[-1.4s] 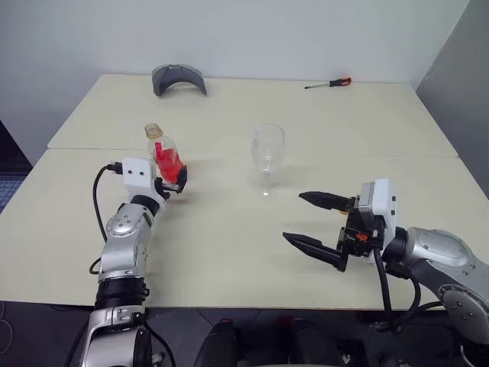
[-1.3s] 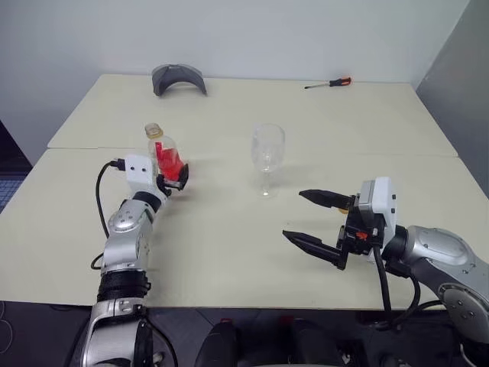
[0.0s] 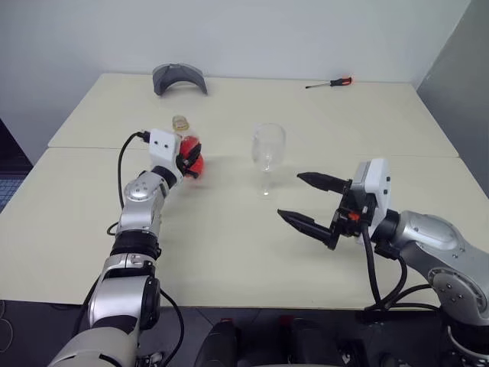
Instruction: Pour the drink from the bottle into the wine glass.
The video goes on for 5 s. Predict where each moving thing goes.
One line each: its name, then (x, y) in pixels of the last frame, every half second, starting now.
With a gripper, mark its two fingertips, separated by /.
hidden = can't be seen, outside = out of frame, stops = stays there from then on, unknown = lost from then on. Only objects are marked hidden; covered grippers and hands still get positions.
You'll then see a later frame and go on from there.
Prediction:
clear plastic bottle of red drink: (188, 150) (217, 126) (211, 106) (209, 96) (220, 99) (224, 99) (228, 97) (230, 95) (233, 92) stops
left gripper: (176, 140)/(200, 144) (210, 115)/(230, 126) (205, 97)/(222, 112) (203, 86)/(216, 108) (216, 87)/(221, 114) (221, 84)/(220, 112) (226, 80)/(219, 109) (231, 78)/(220, 106) (237, 78)/(221, 103) stops
right gripper: (296, 175)/(277, 210) (298, 140)/(276, 167) (288, 130)/(266, 155) (285, 126)/(261, 150) (290, 120)/(265, 142) (291, 113)/(264, 134) (289, 108)/(261, 128) stops

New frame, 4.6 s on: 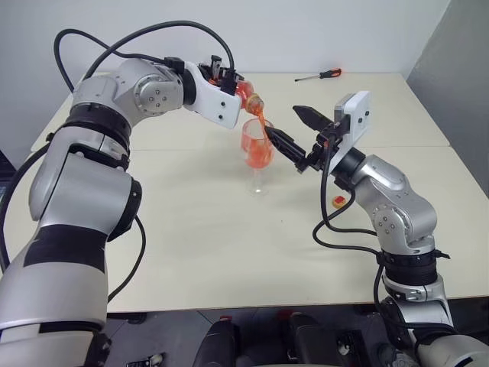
clear plastic bottle of red drink: (235, 89) (232, 89) (229, 89) (229, 89) (230, 89) (233, 86) (222, 65) (195, 75) (159, 117) (139, 146) (147, 153)
left gripper: (242, 77)/(222, 100) (240, 77)/(220, 100) (238, 76)/(218, 99) (238, 76)/(218, 99) (238, 77)/(219, 100) (234, 71)/(224, 98) (216, 52)/(226, 77) (187, 64)/(210, 80) (148, 109)/(172, 115) (126, 142)/(152, 141) (139, 156)/(169, 154)
right gripper: (293, 107)/(264, 126) (292, 108)/(264, 128) (292, 109)/(264, 129) (291, 108)/(264, 129) (292, 111)/(265, 131) (293, 112)/(266, 133) (290, 111)/(264, 132) (290, 119)/(266, 145) (283, 148)/(261, 179) (279, 163)/(258, 196) (281, 157)/(258, 188)

